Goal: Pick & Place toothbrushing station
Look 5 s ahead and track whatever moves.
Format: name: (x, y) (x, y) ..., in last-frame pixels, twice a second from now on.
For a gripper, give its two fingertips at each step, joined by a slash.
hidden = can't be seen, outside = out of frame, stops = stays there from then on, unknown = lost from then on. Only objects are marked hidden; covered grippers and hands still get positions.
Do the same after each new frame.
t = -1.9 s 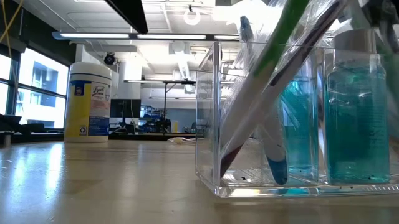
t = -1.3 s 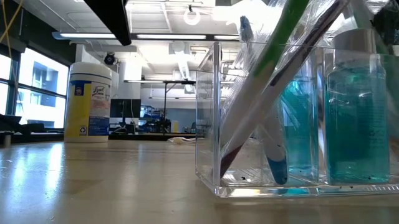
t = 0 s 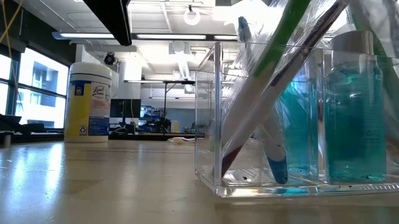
wrapped orange toothbrush: (191, 141) (191, 141) (191, 141) (191, 141) (191, 141) (191, 141) (190, 141) (186, 141) (175, 123) (161, 67) hidden
left gripper: (125, 45)/(131, 44) (144, 62)/(151, 60) (175, 85)/(180, 84) (190, 107)/(195, 105) (194, 126)/(200, 123) (190, 135)/(200, 133) (187, 144)/(192, 142) (185, 144)/(188, 143) (160, 123)/(163, 120) (141, 58)/(145, 57) outside

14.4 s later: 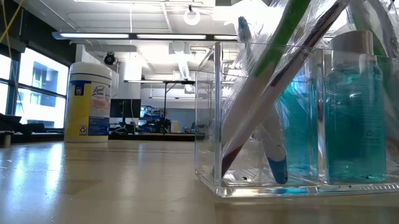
wrapped orange toothbrush: hidden hidden (223, 5) (210, 35) (197, 69) (179, 87) (173, 87) (176, 84) stops
clear acrylic organizer: (300, 121) (300, 121) (300, 121) (299, 121) (293, 121) (281, 120) (276, 121) stops
wrapped green toothbrush: (260, 75) (260, 75) (260, 75) (260, 75) (246, 75) (211, 75) (207, 75) stops
wrapped purple toothbrush: (278, 85) (278, 85) (278, 85) (276, 85) (263, 84) (232, 82) (223, 82) stops
wrapped blue toothbrush: (264, 103) (264, 103) (264, 103) (262, 103) (253, 103) (228, 105) (220, 106) stops
blue mouthwash bottle: (355, 110) (355, 110) (355, 110) (352, 110) (342, 109) (316, 108) (309, 107) stops
blue mouthwash bottle: (295, 116) (295, 116) (295, 116) (293, 116) (283, 116) (256, 116) (251, 116) stops
wrapped green toothbrush: (385, 68) (385, 68) (385, 68) (384, 68) (376, 69) (356, 72) stops
left gripper: outside outside outside outside (205, 6)/(209, 11) (199, 25)/(196, 34) (191, 25)/(186, 39) (186, 0)/(178, 20) outside outside outside

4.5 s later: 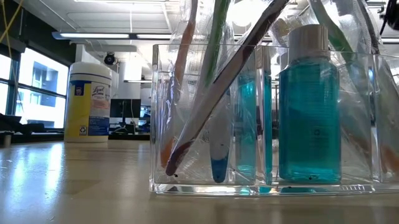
right gripper: outside outside outside (304, 68)/(314, 68) (284, 105)/(294, 105) (274, 125)/(285, 125) (269, 135)/(280, 135) (268, 141)/(279, 140) (271, 143)/(280, 142) (275, 143)/(281, 142) (277, 144)/(282, 142)

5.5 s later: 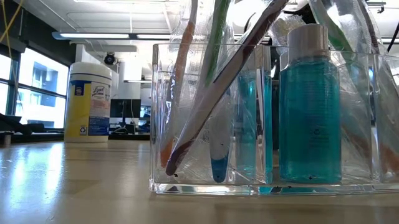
right gripper: (276, 144)/(281, 142) (287, 104)/(292, 103) (297, 64)/(302, 63) outside outside outside outside outside outside outside outside

